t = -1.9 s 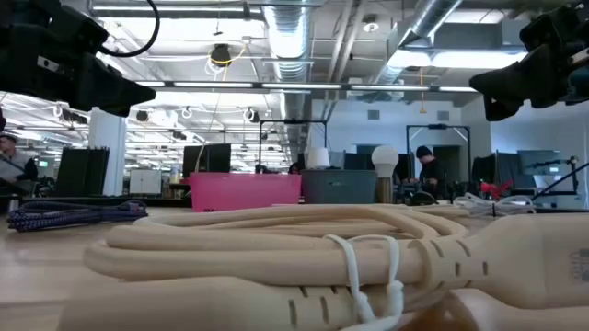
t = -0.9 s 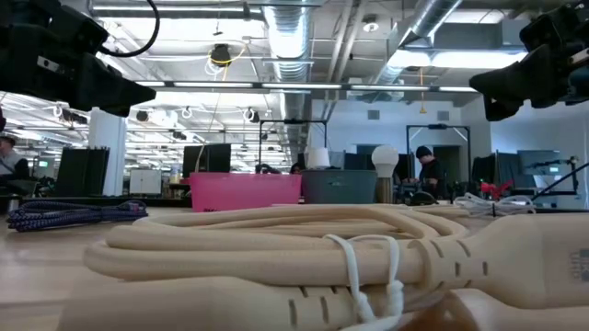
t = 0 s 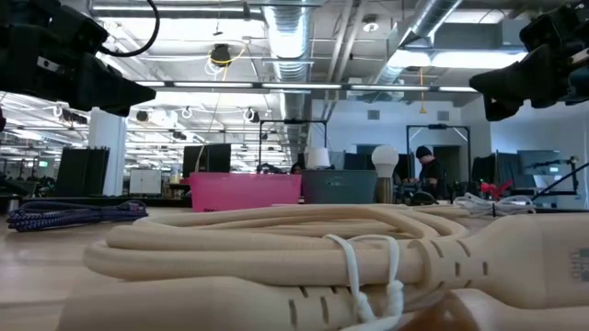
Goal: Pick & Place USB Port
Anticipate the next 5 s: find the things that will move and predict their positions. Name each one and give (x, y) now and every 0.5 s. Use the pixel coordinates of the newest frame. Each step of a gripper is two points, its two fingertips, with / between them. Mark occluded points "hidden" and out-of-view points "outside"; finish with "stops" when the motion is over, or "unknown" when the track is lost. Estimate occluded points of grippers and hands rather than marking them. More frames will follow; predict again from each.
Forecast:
robot's left gripper: (154, 96)/(154, 95) (155, 94)/(154, 94) (156, 90)/(155, 89) (159, 72)/(158, 71) (158, 25)/(158, 24) (158, 12)/(158, 11) (191, 28)/(191, 27) outside (194, 6)/(194, 5) (193, 0)/outside outside
robot's right gripper: (471, 83)/(470, 84) (471, 83)/(470, 84) (471, 83)/(470, 84) (471, 82)/(470, 83) (464, 46)/(463, 47) (464, 29)/(464, 30) (466, 28)/(466, 30) (461, 5)/(461, 6) (452, 46)/(452, 47) (417, 58)/(418, 59) (401, 62)/(402, 63)

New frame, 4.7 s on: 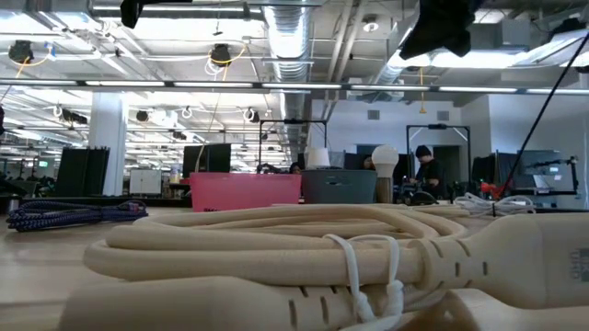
beige coiled cable: (398, 216) (398, 216) (398, 216) (398, 216) (398, 216) (398, 216) (398, 216) (401, 216) (408, 216) (393, 194) (389, 99)
robot's right gripper: (399, 58)/(400, 59) (398, 60)/(398, 60) (395, 60)/(395, 61) (397, 66)/(398, 67) (436, 87)/(445, 95) (433, 134)/(447, 140) (432, 180)/(442, 179) (437, 214)/(445, 211) (456, 226)/(458, 225) (440, 185)/(440, 185) (414, 104)/(414, 104)

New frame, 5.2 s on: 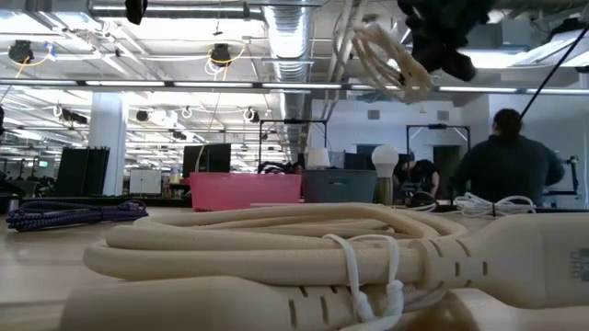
beige coiled cable: (392, 63) (323, 50) (299, 38) (278, 26) (267, 18) (263, 17) (259, 26) (260, 57) (265, 103) (263, 148) (262, 170)
robot's left gripper: outside (227, 3)/outside outside outside outside outside outside outside (254, 59)/(254, 59) (256, 110)/(257, 110) (255, 137)/(256, 135)
robot's right gripper: (398, 81)/(398, 81) (341, 67)/(341, 67) (299, 43)/(299, 43) (282, 34)/(282, 34) (279, 26)/(279, 26) (279, 26)/(279, 26) (279, 25)/(281, 28) outside/(320, 1) outside outside outside

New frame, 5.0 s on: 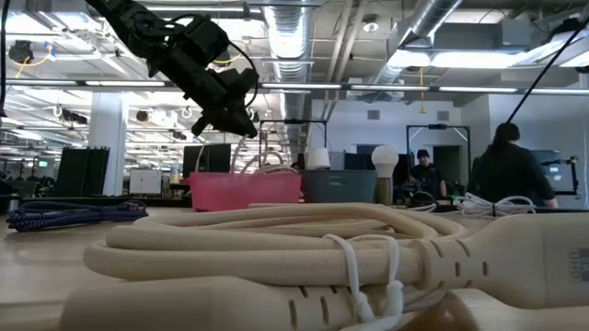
robot's left gripper: (255, 137)/(257, 135) (263, 101)/(266, 95) outside outside stops
robot's right gripper: outside outside outside outside outside/(447, 10) outside outside outside outside outside (583, 46)/(574, 55)

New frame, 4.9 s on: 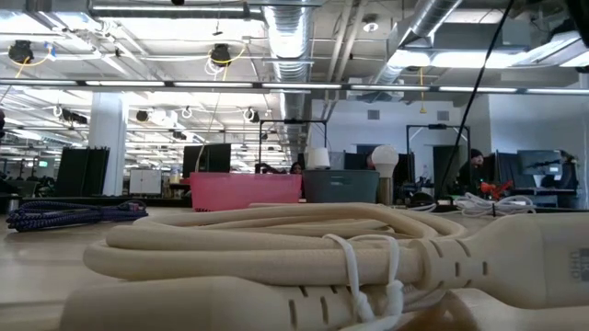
gray bundled cable: hidden hidden hidden hidden hidden hidden hidden hidden hidden (582, 136) (525, 62)
robot's right gripper: outside/(585, 52) (530, 3)/(526, 12) (569, 21)/(566, 27) outside outside outside outside outside outside outside (517, 65)/(517, 65)

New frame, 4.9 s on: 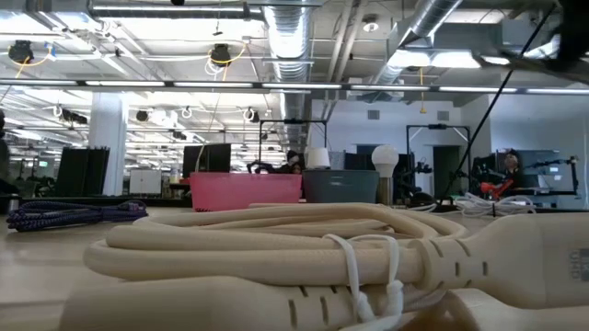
gray bundled cable: (543, 67) (451, 40) (388, 41) (362, 74) (337, 107) (332, 140) (333, 149) (334, 150) (341, 155) (329, 169) hidden
robot's right gripper: (548, 77)/(548, 77) (449, 46)/(449, 46) (385, 45)/(385, 45) (343, 74)/(343, 74) (328, 108)/(328, 108) (328, 139)/(328, 139) (331, 151)/(331, 151) (332, 151)/(333, 151) (340, 159)/(340, 159) (329, 172)/(329, 172) (327, 189)/(327, 189)

